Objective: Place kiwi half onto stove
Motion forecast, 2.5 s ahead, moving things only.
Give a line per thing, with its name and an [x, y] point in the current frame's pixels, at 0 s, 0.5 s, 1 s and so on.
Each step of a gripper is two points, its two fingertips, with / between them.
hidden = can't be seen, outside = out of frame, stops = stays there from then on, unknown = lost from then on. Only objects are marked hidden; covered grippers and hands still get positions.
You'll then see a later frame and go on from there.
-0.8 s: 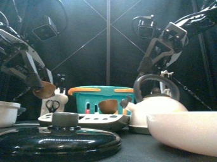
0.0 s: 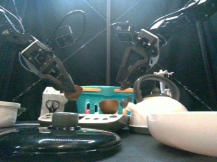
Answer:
brown kiwi half: [73, 93] [77, 98] [81, 102] [85, 107] stops
left gripper: [74, 92]/[70, 92] [79, 97]/[73, 96] [84, 102]/[77, 99] [89, 106]/[81, 103] [86, 97]/[76, 94] [84, 89]/[72, 88]
right gripper: [119, 82]/[122, 90] [118, 85]/[122, 92] [118, 87]/[122, 93] [117, 90]/[122, 95] stops

